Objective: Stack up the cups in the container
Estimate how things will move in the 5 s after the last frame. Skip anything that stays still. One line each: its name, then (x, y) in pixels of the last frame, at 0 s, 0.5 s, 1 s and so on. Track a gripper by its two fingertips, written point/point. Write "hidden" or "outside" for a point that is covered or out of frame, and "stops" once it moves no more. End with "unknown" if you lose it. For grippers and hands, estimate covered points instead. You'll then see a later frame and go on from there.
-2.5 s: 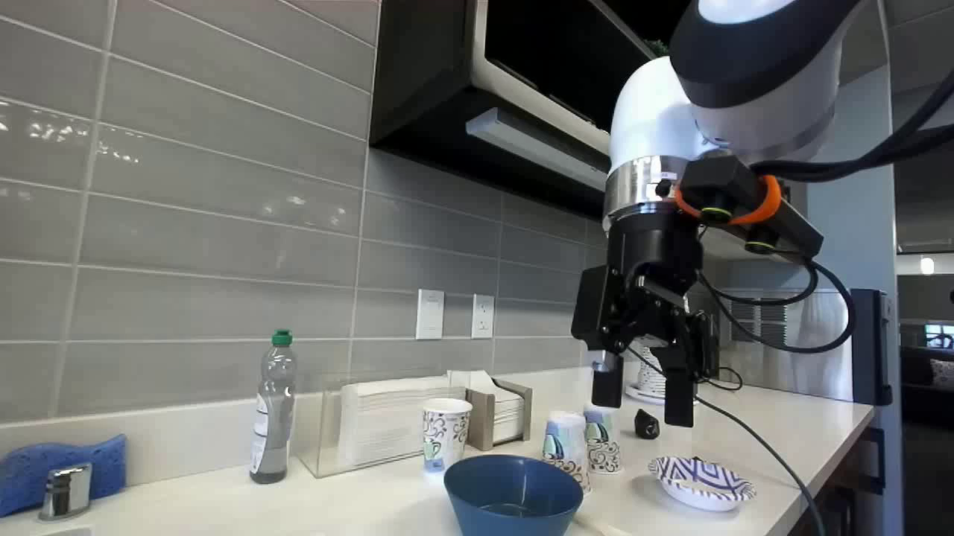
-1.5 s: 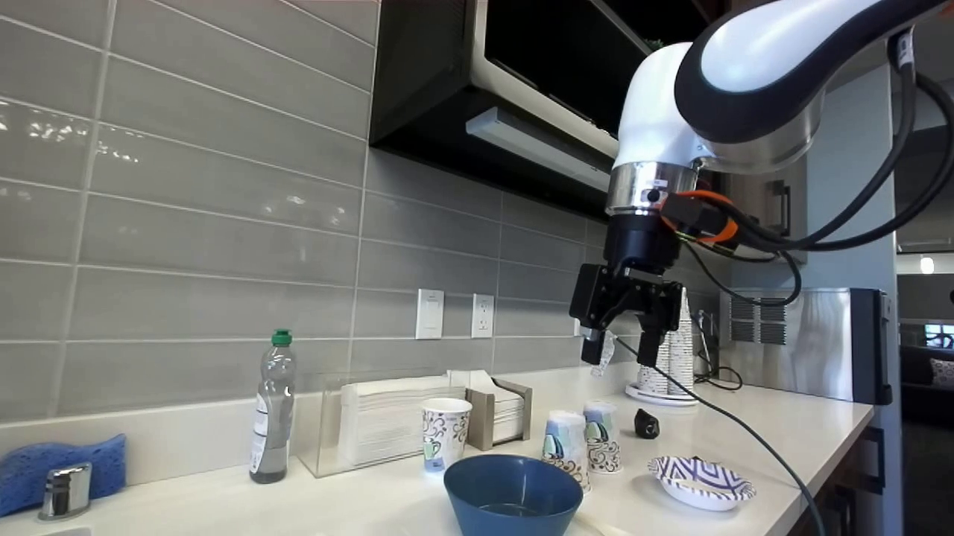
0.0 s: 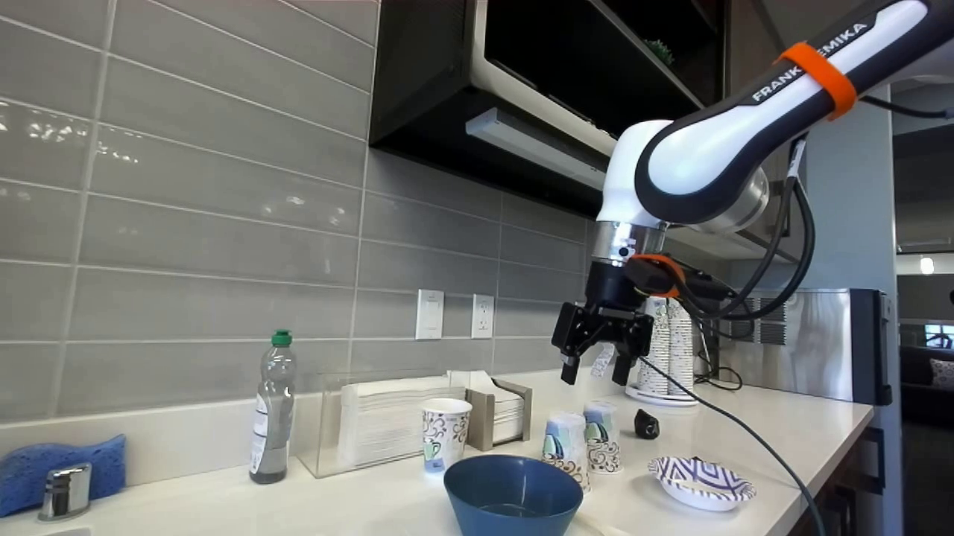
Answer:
patterned paper cup: (565, 453) (565, 453) (565, 453) (565, 453) (565, 453) (565, 453) (565, 453) (565, 453) (564, 453) (560, 449) (549, 416)
gripper: (617, 382)/(569, 381) (609, 382)/(566, 383) (600, 396)/(560, 402) (594, 402)/(555, 411) (592, 407)/(554, 415) (589, 413)/(558, 422) (592, 411)/(556, 421) (590, 413)/(555, 423) (579, 416)/(545, 426) (573, 418)/(549, 425) (564, 390)/(540, 395)

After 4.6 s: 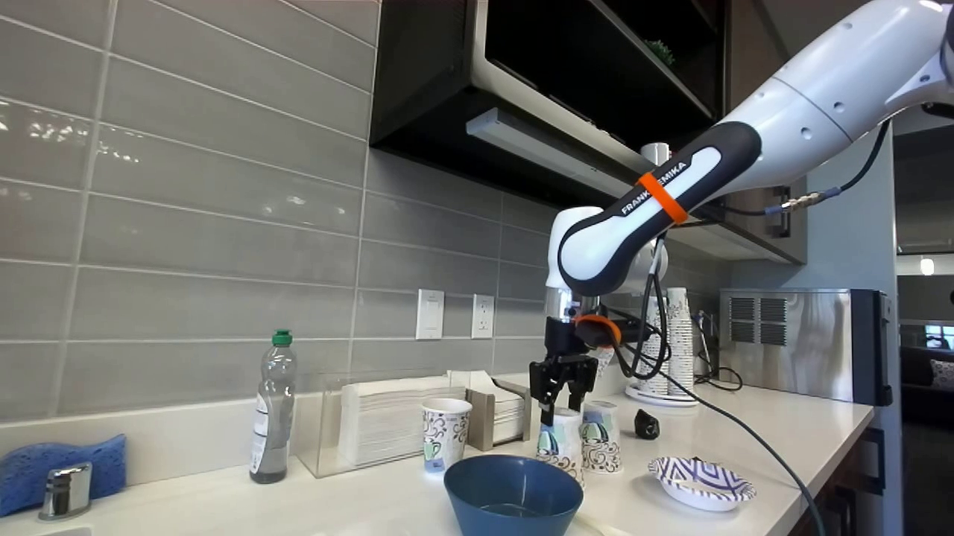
patterned paper cup: (559, 448) (546, 408) (553, 363) (566, 353) (582, 355) (597, 358) (604, 366) (606, 367) (605, 369) (602, 372) (602, 378)
gripper: (573, 416)/(548, 423) (562, 377)/(538, 381) (572, 319)/(548, 322) (572, 326)/(548, 329) (597, 326)/(573, 329) (612, 330)/(588, 334) (618, 338)/(594, 342) (622, 339)/(599, 342) (619, 344)/(595, 346) (617, 345)/(593, 347) (616, 351)/(592, 353)

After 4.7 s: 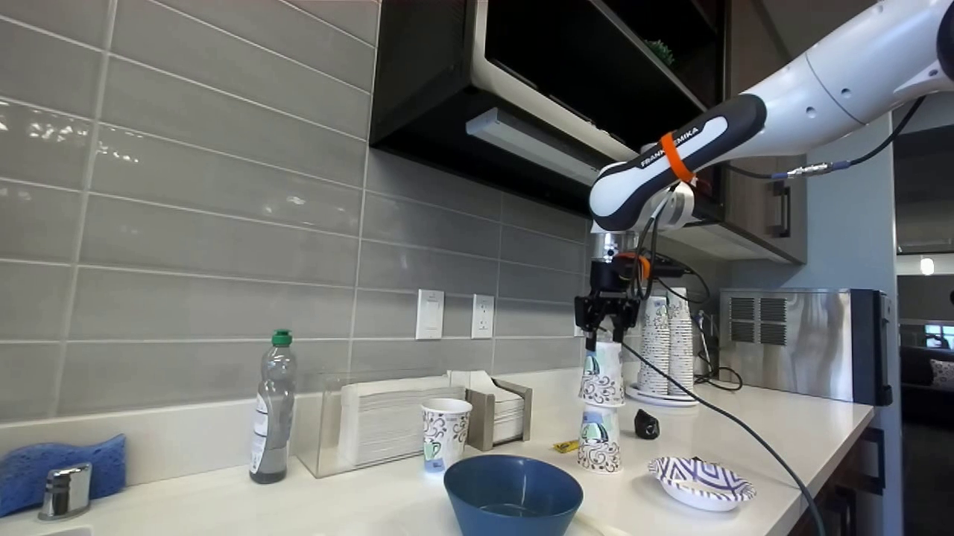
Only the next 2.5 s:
patterned paper cup: (602, 375) (601, 380) (600, 399) (599, 430) stops

